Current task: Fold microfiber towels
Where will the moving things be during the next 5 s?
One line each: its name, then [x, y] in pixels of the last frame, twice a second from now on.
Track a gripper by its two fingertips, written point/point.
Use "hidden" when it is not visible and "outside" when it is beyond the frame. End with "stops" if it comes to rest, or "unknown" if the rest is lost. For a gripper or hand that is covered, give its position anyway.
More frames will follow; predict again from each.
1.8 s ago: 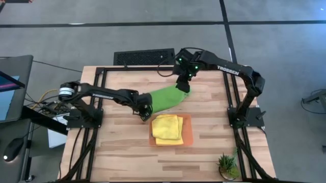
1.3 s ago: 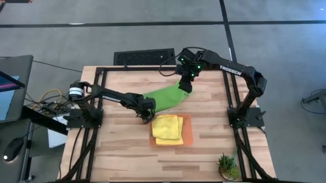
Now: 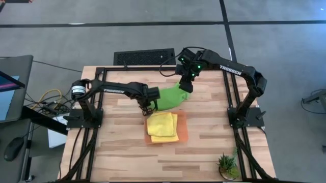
green microfiber towel: [167, 98] [170, 96] [173, 95] [176, 94] [177, 94] stops
robot's left gripper: [146, 104]/[146, 104] [156, 97]/[156, 97] [173, 90]/[173, 90] [181, 88]/[181, 88] [184, 85]/[184, 86] [187, 83]/[188, 86] [172, 77]/[174, 82] [161, 69]/[164, 73] [160, 70]/[163, 75] stops
robot's right gripper: [179, 88]/[180, 84] [183, 84]/[184, 79] [190, 81]/[191, 75] [195, 77]/[196, 72] [196, 77]/[197, 71] [196, 77]/[197, 71] [198, 86]/[198, 80] [188, 97]/[187, 91] [188, 98]/[187, 93] [186, 94]/[186, 89] [190, 86]/[191, 86]

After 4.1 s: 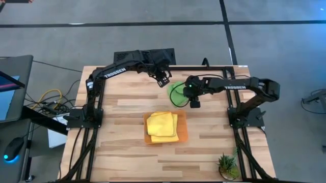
green microfiber towel: [180, 94] [180, 94] [180, 94] [181, 94] [185, 95] [188, 95] stops
robot's right gripper: [188, 98]/[187, 92] [185, 91]/[186, 87] [190, 85]/[190, 85] [196, 88]/[197, 87] [195, 89]/[196, 89] [200, 94]/[200, 94] [198, 95]/[201, 94] [180, 87]/[183, 85] [178, 95]/[181, 93] [186, 92]/[189, 90] [194, 90]/[197, 87]

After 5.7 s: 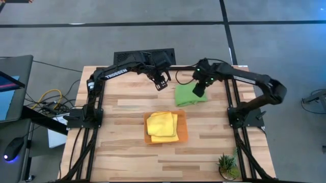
green microfiber towel: [190, 94] [190, 94] [190, 94] [190, 94] [190, 94] [190, 94] [190, 94] [189, 94] [187, 94] [181, 91] [178, 89]
robot's left gripper: [158, 74]/[161, 79] [171, 89]/[174, 92] [174, 95]/[177, 97] [174, 92]/[178, 94] [174, 94]/[178, 96] [179, 99]/[183, 101] [177, 99]/[181, 101] [178, 99]/[178, 99] [176, 95]/[176, 95] [176, 91]/[176, 91] [168, 90]/[168, 90]
robot's right gripper: [197, 88]/[199, 84] [197, 89]/[199, 85] [197, 92]/[199, 87] [198, 92]/[199, 88] [198, 92]/[199, 88] [198, 92]/[199, 87] [198, 92]/[199, 88] [200, 93]/[201, 89] [200, 99]/[200, 94] [196, 105]/[194, 97] [187, 101]/[185, 94]

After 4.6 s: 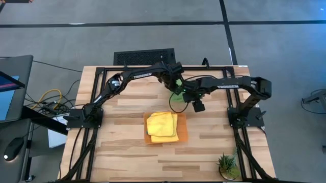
green microfiber towel: [180, 90] [178, 89] [176, 89] [175, 88] [174, 89] [171, 98] [168, 115] [166, 122] stops
robot's left gripper: [175, 91]/[175, 91] [168, 90]/[168, 90] [165, 90]/[165, 90] [164, 90]/[164, 90] [164, 90]/[164, 90] [161, 97]/[161, 97] [159, 114]/[159, 114] [155, 122]/[155, 122] [152, 122]/[153, 124] [151, 120]/[153, 125] [150, 108]/[151, 113]
robot's right gripper: [194, 104]/[192, 97] [186, 101]/[184, 93] [181, 98]/[180, 91] [181, 95]/[180, 94] [183, 92]/[183, 92] [182, 98]/[182, 98] [181, 114]/[181, 114] [179, 125]/[178, 125] [181, 126]/[181, 124] [182, 128]/[180, 121] [187, 115]/[187, 108]

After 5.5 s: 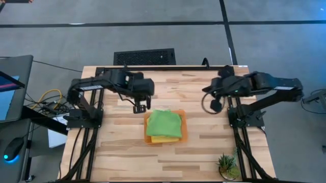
robot's left gripper: [145, 97]/[145, 97] [131, 82]/[131, 82] [122, 87]/[122, 87] [114, 91]/[114, 91] [115, 92]/[115, 92] [115, 92]/[115, 92] [122, 95]/[122, 95] [125, 96]/[125, 96] stops
robot's right gripper: [202, 91]/[202, 91] [210, 91]/[210, 90] [209, 93]/[209, 93] [208, 97]/[208, 97] [209, 98]/[209, 98] [204, 98]/[204, 98] [204, 96]/[204, 96] stops

